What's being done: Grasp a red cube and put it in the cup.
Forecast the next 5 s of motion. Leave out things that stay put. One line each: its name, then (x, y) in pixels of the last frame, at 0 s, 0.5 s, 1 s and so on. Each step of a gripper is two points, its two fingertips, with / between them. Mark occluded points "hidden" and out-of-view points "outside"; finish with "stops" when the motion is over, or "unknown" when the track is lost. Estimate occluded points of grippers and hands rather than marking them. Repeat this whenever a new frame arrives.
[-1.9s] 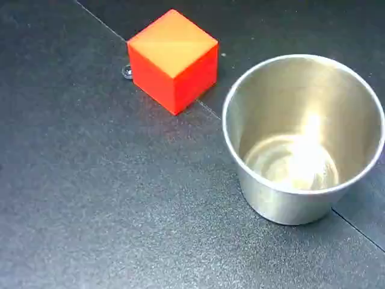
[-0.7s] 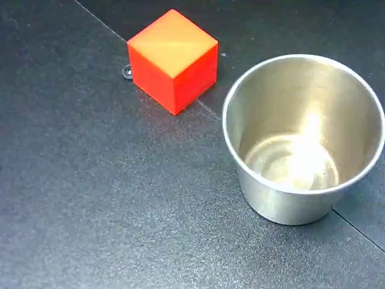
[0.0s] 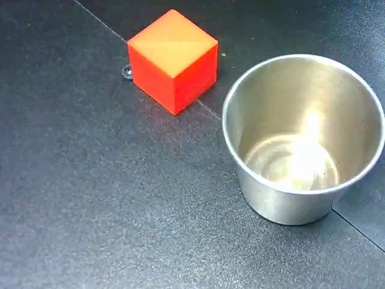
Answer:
red cube: (173, 61) (173, 61) (173, 61) (173, 61) (173, 61) (173, 61) (173, 61) (173, 61) hidden hidden (382, 0)
green gripper: outside outside outside (130, 13)/(220, 0) (113, 48)/(211, 0) (129, 79)/(225, 19) (111, 105)/(207, 44) (138, 109)/(200, 57) outside outside (362, 2)/(384, 0)

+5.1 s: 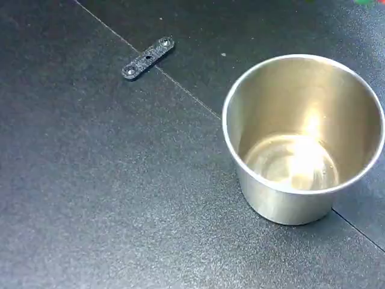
red cube: (382, 0) (369, 16) (355, 44) (322, 38) (317, 41) (302, 51) (286, 64) (303, 74) (312, 72) (312, 72) (311, 78)
green gripper: (362, 2)/(384, 0) (354, 66)/(384, 16) (328, 100)/(376, 45) (286, 90)/(342, 40) (279, 92)/(338, 42) (260, 102)/(322, 52) (242, 117)/(308, 64) (261, 128)/(323, 73) (271, 126)/(332, 72) stops

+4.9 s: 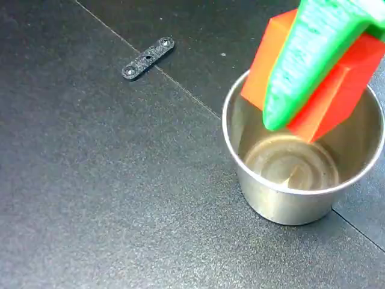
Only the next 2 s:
red cube: (313, 72) (299, 112) (284, 153) (279, 169) (279, 169)
steel cup: (301, 138) (294, 145) (287, 151) (285, 154) (285, 154)
green gripper: (273, 127)/(333, 72) (273, 128)/(337, 76) (273, 130)/(340, 81) outside outside

